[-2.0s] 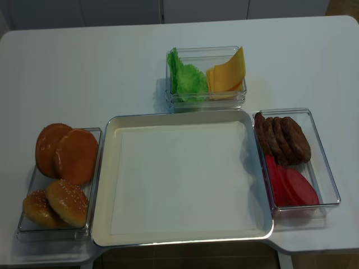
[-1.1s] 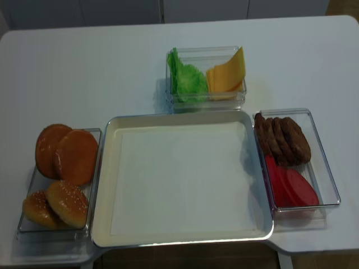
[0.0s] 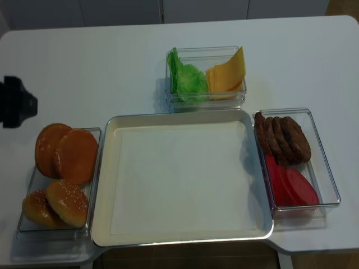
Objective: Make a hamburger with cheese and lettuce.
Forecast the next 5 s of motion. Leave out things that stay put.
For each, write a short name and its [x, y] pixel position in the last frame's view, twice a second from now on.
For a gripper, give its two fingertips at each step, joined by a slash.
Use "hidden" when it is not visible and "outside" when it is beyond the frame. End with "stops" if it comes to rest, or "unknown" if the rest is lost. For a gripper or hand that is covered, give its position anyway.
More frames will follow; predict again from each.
plain bottom bun: [56, 151] [56, 151] [56, 151] [56, 151] [56, 151] [56, 151] [56, 151] [54, 147] [51, 139] [48, 132] [58, 116]
black gripper: [36, 113]/[34, 115] [34, 106]/[31, 108] [36, 112]/[32, 115] [45, 126]/[41, 128] [50, 132]/[43, 133] [56, 136]/[46, 137] [58, 138]/[49, 139] [54, 134]/[48, 135] [50, 126]/[44, 127] [45, 118]/[40, 120] [55, 103]/[49, 106]

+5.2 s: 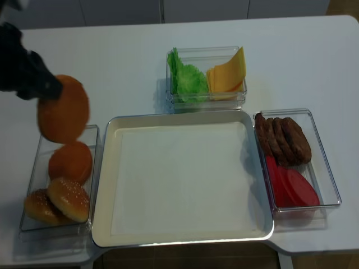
plain bottom bun: [63, 109] [115, 129] [149, 149] hidden hidden hidden hidden hidden [172, 172] hidden [172, 172]
white paper liner: [183, 179] [183, 179] [183, 179] [183, 179] [181, 177] [178, 174] [177, 173] [175, 171] stops
black gripper: [59, 96]/[54, 100] [126, 127]/[119, 129] [154, 140]/[149, 144] [167, 154]/[163, 159] [168, 158]/[164, 163] [170, 163]/[166, 168] [171, 165]/[167, 170] [172, 165]/[167, 173] [178, 165]/[171, 175] [186, 165]/[177, 174] [197, 156]/[180, 159]

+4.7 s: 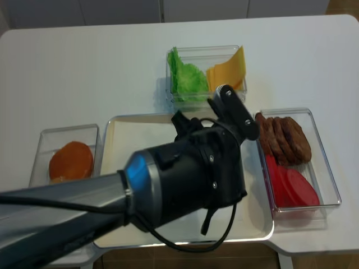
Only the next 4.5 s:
black gripper: [189, 165]/[179, 174] [201, 151]/[181, 151] [119, 99]/[104, 99] [42, 89]/[24, 90] [13, 137]/[0, 140] outside outside outside outside outside

